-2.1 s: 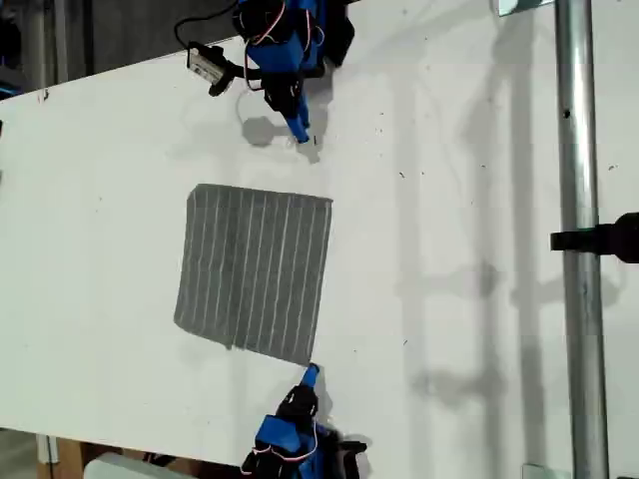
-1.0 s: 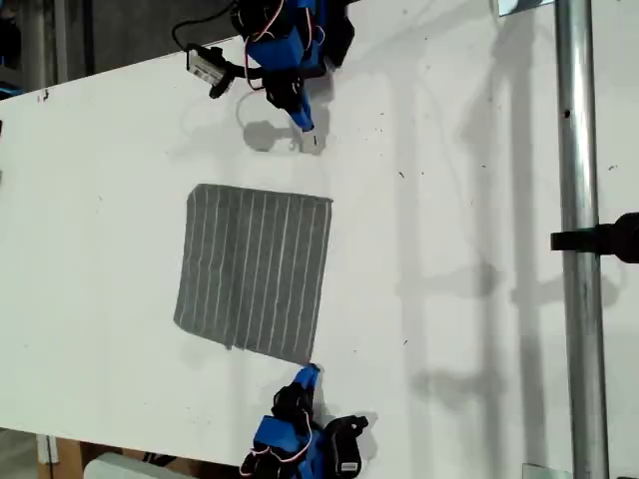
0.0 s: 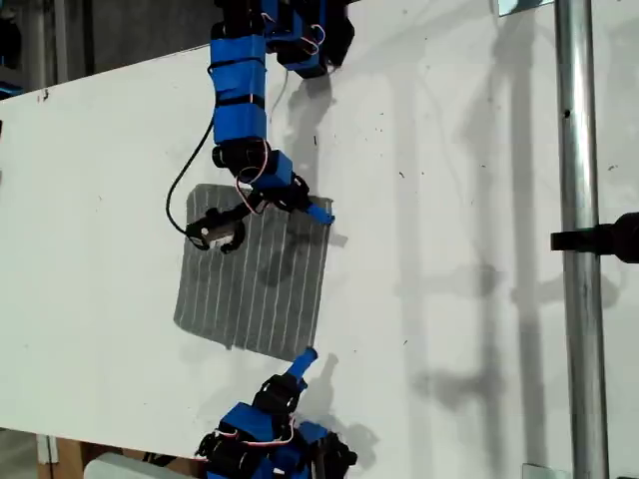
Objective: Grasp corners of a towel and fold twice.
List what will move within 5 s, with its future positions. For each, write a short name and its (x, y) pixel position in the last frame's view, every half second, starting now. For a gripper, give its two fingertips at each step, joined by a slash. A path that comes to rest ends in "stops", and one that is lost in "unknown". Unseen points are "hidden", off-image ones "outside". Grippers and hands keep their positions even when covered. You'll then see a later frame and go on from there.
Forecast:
robot's left gripper: (305, 370)/(296, 391) (303, 371)/(294, 392) (289, 368)/(282, 389) (286, 359)/(278, 381) (288, 362)/(281, 386) (289, 372)/(283, 395) (292, 377)/(286, 400) (293, 379)/(288, 401) (275, 344)/(267, 367) (286, 346)/(276, 369) (297, 342)/(288, 363)
robot's right gripper: (303, 204)/(283, 186) (311, 202)/(292, 186) (310, 207)/(309, 207) (315, 204)/(315, 203) (318, 196)/(311, 191) (310, 193)/(283, 170) (302, 204)/(283, 182) (305, 208)/(304, 207) (307, 208)/(307, 208) (309, 206)/(309, 205) (312, 205)/(312, 205)

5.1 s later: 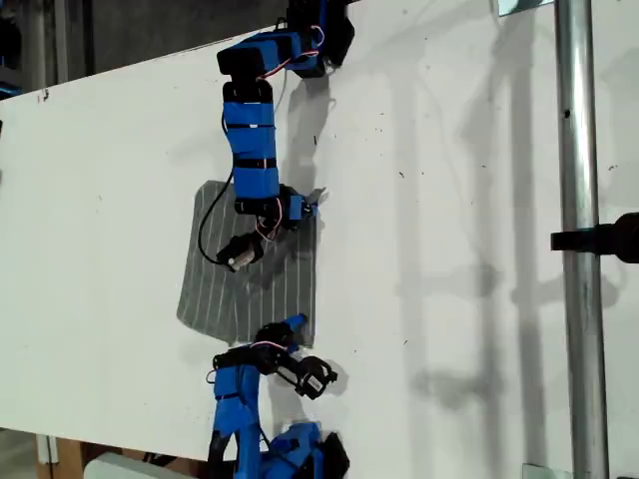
gray striped towel: (252, 264) (252, 265) (290, 279) (293, 280) (282, 277) (271, 274) stops
robot's left gripper: (298, 340)/(290, 359) (301, 333)/(301, 334) (332, 357)/(332, 358) (279, 350)/(279, 350) (232, 335)/(232, 335) (272, 340)/(271, 341) (276, 354)/(273, 365) (255, 371)/(254, 390) (302, 366)/(302, 367) (311, 365)/(311, 365) (313, 365)/(313, 366)
robot's right gripper: (312, 205)/(312, 205) (312, 207)/(312, 207) (347, 200)/(347, 200) (288, 196)/(288, 196) (236, 192)/(236, 191) (289, 196)/(289, 196) (289, 196)/(281, 186) (279, 158)/(265, 127) (305, 123)/(310, 100) (289, 144)/(300, 118) (289, 194)/(299, 165)

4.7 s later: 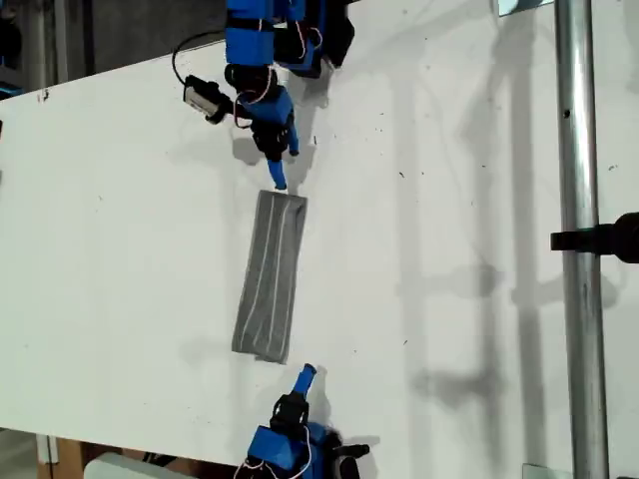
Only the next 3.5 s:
gray striped towel: (270, 275) (269, 277) (268, 282) (284, 255) (300, 228) (315, 203) (314, 215) (313, 224)
robot's right gripper: (289, 160)/(300, 134) (288, 201)/(298, 173) (284, 223)/(290, 201) (287, 197)/(287, 195) (295, 129)/(295, 127) (284, 202)/(284, 198) (261, 237)/(263, 228) (290, 132)/(290, 132)

